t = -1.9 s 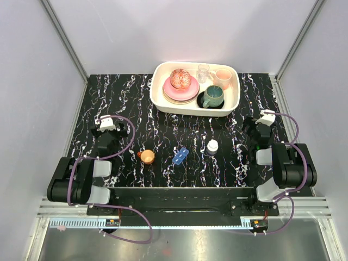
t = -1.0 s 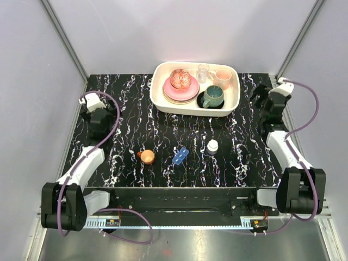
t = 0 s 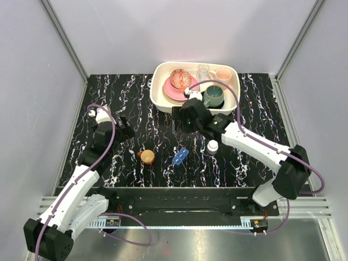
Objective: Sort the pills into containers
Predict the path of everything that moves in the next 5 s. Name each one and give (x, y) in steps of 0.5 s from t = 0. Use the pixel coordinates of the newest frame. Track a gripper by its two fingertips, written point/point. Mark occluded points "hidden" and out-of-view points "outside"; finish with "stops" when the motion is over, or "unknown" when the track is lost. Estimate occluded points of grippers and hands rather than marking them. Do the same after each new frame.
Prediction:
blue pill organizer: (181, 156) (181, 156) (181, 156) (181, 156) (181, 156) (181, 156) (178, 159) (173, 164) stops
left gripper: (122, 116)/(134, 134) (123, 118)/(135, 135) (124, 122)/(135, 139) (122, 123)/(134, 139) (125, 123)/(136, 140) (126, 124)/(137, 141) (127, 125)/(138, 142) (128, 125)/(139, 142) stops
right gripper: (173, 133)/(188, 132) (170, 150)/(185, 148) (175, 153)/(187, 147) (179, 143)/(189, 140) (181, 146)/(190, 143) (186, 149)/(193, 147) (185, 154)/(193, 156) (179, 158)/(188, 168) (174, 159)/(185, 173) (171, 162)/(182, 173) (171, 163)/(182, 174)

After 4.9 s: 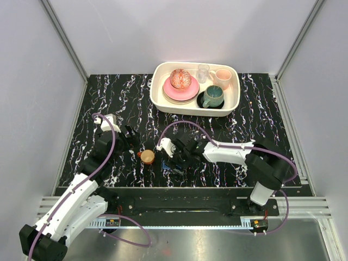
blue pill organizer: (172, 165) (172, 160) (172, 155) (173, 150) (174, 148) (175, 147) (176, 146) (177, 147) (177, 148) (178, 149) (179, 151)
left gripper: (129, 126)/(140, 142) (143, 127)/(146, 142) (157, 128)/(153, 143) (171, 130)/(160, 144) (178, 138)/(168, 150) (180, 142)/(170, 151) (179, 142)/(170, 150) stops
right gripper: (171, 163)/(182, 175) (173, 159)/(184, 172) (175, 155)/(186, 169) (177, 152)/(188, 166) (180, 151)/(190, 166) (181, 150)/(191, 165) (182, 150)/(192, 165) (183, 150)/(192, 166) (183, 152)/(193, 167) (184, 154)/(194, 168) (184, 157)/(196, 169)

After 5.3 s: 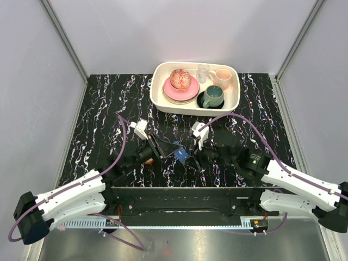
blue pill organizer: (180, 152) (179, 155) (178, 157) (176, 156) (176, 154) (179, 156) (182, 157) (185, 158) stops
left gripper: (179, 146)/(172, 152) (179, 148)/(172, 154) (178, 151)/(171, 155) (177, 149)/(170, 154) (177, 148)/(170, 154) (178, 149)/(171, 155) (181, 151)/(174, 156) (185, 152)/(178, 157) (188, 152)/(181, 158) (186, 149)/(179, 156) (179, 136)/(175, 147)
right gripper: (185, 160)/(198, 170) (186, 159)/(199, 171) (188, 158)/(199, 171) (183, 164)/(194, 176) (183, 159)/(193, 171) (186, 153)/(195, 166) (193, 147)/(200, 161) (202, 144)/(206, 158) (204, 146)/(207, 160) (202, 142)/(207, 155) (203, 149)/(218, 148)

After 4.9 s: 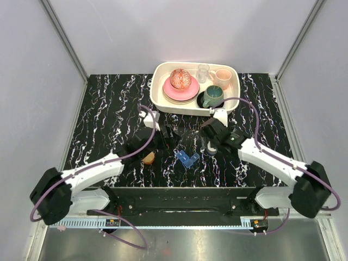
white pill bottle: (212, 147) (212, 147) (212, 147) (208, 144) (204, 141) (195, 144) (193, 144) (192, 145) stops
left gripper: (179, 135)/(175, 146) (177, 138)/(171, 148) (176, 139)/(171, 150) (172, 139)/(174, 150) (168, 139)/(177, 150) (171, 141)/(184, 156) (177, 142)/(190, 156) (183, 144)/(196, 156) (185, 144)/(198, 155) stops
right gripper: (203, 148)/(218, 148) (202, 151)/(219, 148) (204, 150)/(218, 147) (202, 144)/(214, 145) (200, 137)/(209, 143) (194, 137)/(202, 146) (192, 139)/(198, 147) (190, 140)/(195, 148) (190, 136)/(193, 144) (191, 131)/(197, 139) (189, 132)/(197, 140)

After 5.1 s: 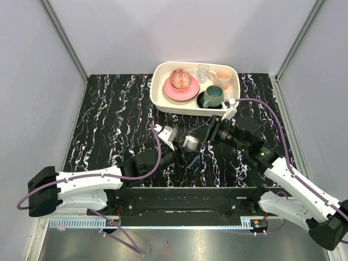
white pill bottle: (190, 145) (191, 148) (192, 162) (189, 170) (187, 164) (187, 154) (188, 144) (188, 143) (188, 150) (190, 164) (194, 167)
left gripper: (185, 144)/(200, 153) (185, 148)/(201, 157) (184, 160)/(200, 177) (181, 166)/(194, 186) (180, 162)/(193, 179) (181, 153)/(195, 167) (182, 145)/(197, 154) (182, 144)/(198, 152) (181, 150)/(198, 160) (182, 162)/(198, 179) (186, 164)/(202, 184)
right gripper: (189, 132)/(197, 140) (189, 136)/(193, 142) (192, 150)/(192, 159) (193, 157)/(196, 172) (191, 150)/(196, 167) (189, 140)/(195, 153) (186, 130)/(195, 140) (185, 130)/(194, 138) (188, 137)/(193, 145) (194, 151)/(193, 162) (194, 154)/(195, 166)

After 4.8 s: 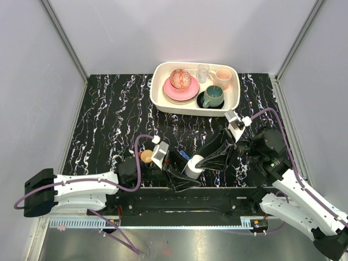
white pill bottle: (194, 167) (195, 167) (194, 167) (193, 167) (192, 168) (190, 165) (190, 156) (190, 152) (190, 152) (189, 154) (189, 157)
left gripper: (185, 164)/(201, 184) (186, 165)/(202, 184) (185, 165)/(201, 185) (184, 165)/(200, 185) (183, 165)/(199, 185) (182, 163)/(198, 182) (182, 157)/(199, 171) (182, 154)/(199, 166) (183, 154)/(199, 165) (182, 155)/(199, 167) (181, 158)/(198, 171)
right gripper: (194, 154)/(196, 166) (194, 154)/(195, 166) (194, 153)/(196, 167) (195, 152)/(197, 169) (196, 152)/(198, 170) (199, 147)/(199, 164) (203, 132)/(197, 142) (198, 132)/(192, 139) (191, 138)/(187, 144) (191, 141)/(186, 147) (192, 143)/(186, 151)

